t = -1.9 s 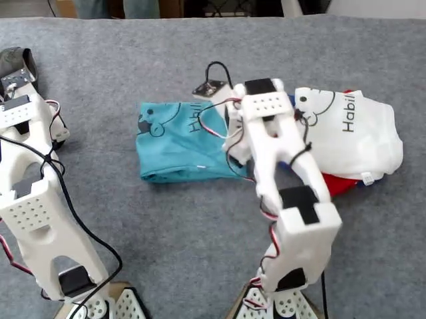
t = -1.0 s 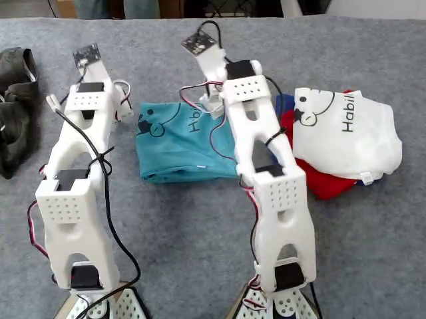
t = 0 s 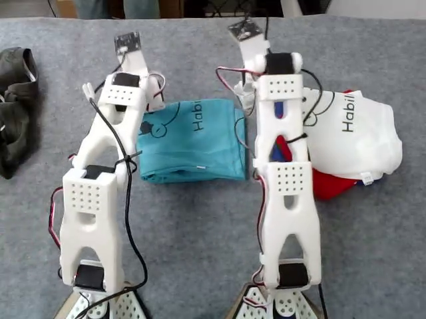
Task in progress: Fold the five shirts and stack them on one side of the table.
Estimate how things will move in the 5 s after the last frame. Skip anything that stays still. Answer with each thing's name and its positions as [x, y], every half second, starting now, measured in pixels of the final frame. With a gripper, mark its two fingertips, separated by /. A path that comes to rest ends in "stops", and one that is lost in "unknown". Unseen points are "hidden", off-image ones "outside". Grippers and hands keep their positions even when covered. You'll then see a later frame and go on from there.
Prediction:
left gripper: [157, 114]/[148, 116] [150, 112]/[141, 114] [140, 102]/[131, 104] [134, 80]/[123, 85] [151, 129]/[139, 133] [163, 181]/[154, 183] [160, 183]/[151, 185] [152, 151]/[140, 152] [147, 138]/[138, 139] [145, 131]/[137, 132] [147, 133]/[138, 134]
right gripper: [247, 112]/[255, 110] [240, 135]/[248, 132] [233, 169]/[241, 167] [233, 151]/[242, 149] [231, 124]/[240, 122] [224, 131]/[232, 128] [227, 121]/[235, 118] [234, 102]/[243, 99] [228, 145]/[237, 142] [226, 170]/[235, 168] [237, 165]/[246, 163]

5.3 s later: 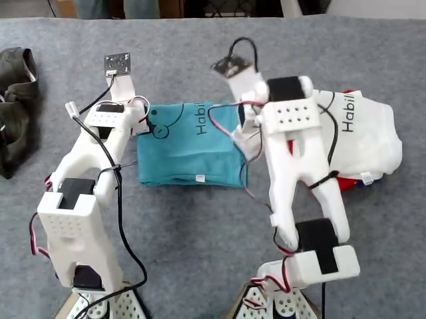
teal printed shirt: [192, 144] [192, 144] [192, 144] [192, 144] [193, 144] [195, 144] [197, 144] [197, 144] [197, 144] [199, 144] [236, 113]
left gripper: [147, 133]/[138, 134] [112, 118]/[103, 121] [73, 108]/[63, 116] [73, 108]/[63, 116] [82, 108]/[70, 117] [122, 108]/[103, 118] [162, 108]/[136, 120] [163, 114]/[140, 121] [164, 119]/[144, 122] [158, 118]/[149, 120] [193, 91]/[186, 94]
right gripper: [250, 159]/[260, 157] [214, 173]/[224, 177] [197, 162]/[203, 171] [194, 157]/[203, 165] [206, 156]/[221, 163] [211, 156]/[226, 162] [216, 156]/[232, 161] [216, 156]/[232, 161] [216, 156]/[232, 161] [221, 156]/[232, 160] [265, 135]/[276, 138]

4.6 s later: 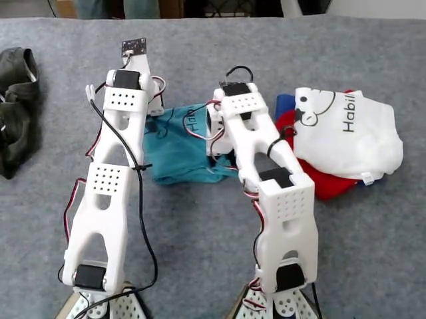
teal printed shirt: [200, 144] [245, 105] [290, 93] [333, 120] [324, 132] stops
dark olive shirt: [15, 110] [15, 110] [15, 110] [15, 110] [15, 110] [15, 110] [15, 110] [15, 110] [15, 110] [15, 110] [50, 134]
left gripper: [156, 118]/[150, 120] [202, 84]/[195, 87] [247, 74]/[241, 78] [294, 99]/[287, 104] [261, 95]/[253, 100] [199, 77]/[188, 83] [105, 58]/[91, 68] outside outside [5, 124]/[1, 131] [55, 159]/[48, 163]
right gripper: [222, 156]/[232, 159] [276, 129]/[287, 132] [327, 123]/[338, 126] [373, 148]/[383, 150] [368, 152]/[378, 155] [352, 140]/[362, 143] [344, 130]/[353, 134] [327, 104]/[337, 106] [294, 97]/[305, 98] [285, 111]/[298, 112] [284, 137]/[298, 138]

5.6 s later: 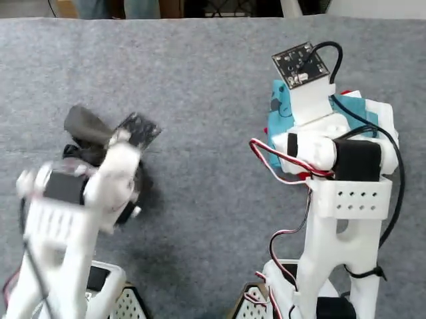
dark olive shirt: [101, 169] [105, 183] [109, 193] [116, 187] [150, 188] [171, 201] [175, 201] [175, 201] [175, 201] [176, 201] [180, 167]
left gripper: [128, 211]/[120, 211] [76, 218]/[69, 227] [33, 226]/[27, 242] [27, 237]/[23, 250] [34, 229]/[25, 240] [39, 223]/[25, 228] [22, 226]/[10, 228] [18, 231]/[10, 236] [16, 249]/[8, 253] [14, 258]/[5, 262] [40, 211]/[32, 219]
right gripper: [286, 171]/[301, 173] [202, 167]/[217, 167] [134, 162]/[148, 160] [147, 150]/[155, 146] [205, 162]/[213, 159] [238, 197]/[249, 193] [203, 183]/[220, 175] [137, 165]/[156, 155] [117, 166]/[130, 157] [124, 164]/[132, 157] [142, 103]/[150, 96]

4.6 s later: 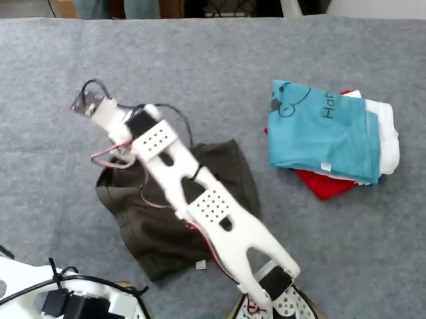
dark olive shirt: [176, 201] [181, 158] [172, 141] [152, 165] [148, 182] stops
left gripper: [14, 258]/[5, 262] [46, 200]/[39, 209] [65, 165]/[59, 177] outside outside [77, 178]/[57, 193] [50, 185]/[29, 198] [40, 188]/[24, 200] [40, 187]/[28, 202] [40, 178]/[27, 201] [43, 179]/[31, 201]
right gripper: [126, 162]/[134, 156] [146, 89]/[154, 82] [122, 74]/[130, 66] [65, 128]/[84, 91] [97, 141]/[128, 83] [187, 135]/[205, 129] [192, 157]/[212, 149] [197, 166]/[214, 158] [195, 165]/[209, 160] [192, 164]/[201, 161] [192, 163]/[200, 160]

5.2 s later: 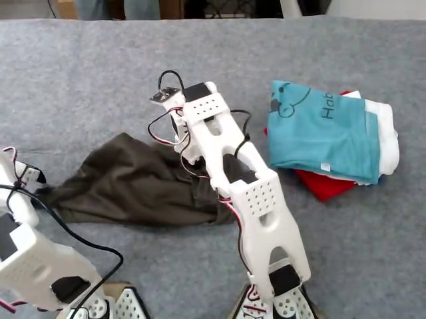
dark olive shirt: [148, 182] [148, 182] [148, 182] [120, 179] [113, 183] [128, 213] [116, 217] [113, 219] [116, 216] [122, 221] [129, 225]
left gripper: [45, 182]/[33, 200] [42, 191]/[35, 199] [40, 189]/[34, 195] outside outside outside outside outside outside outside outside
right gripper: [192, 163]/[200, 160] [192, 163]/[200, 160] [192, 163]/[200, 160] [188, 148]/[196, 144] [216, 161]/[226, 158] [244, 201]/[257, 203] [173, 179]/[190, 177] [129, 195]/[142, 197] [147, 175]/[155, 171] [173, 181]/[185, 177] [198, 188]/[214, 184]

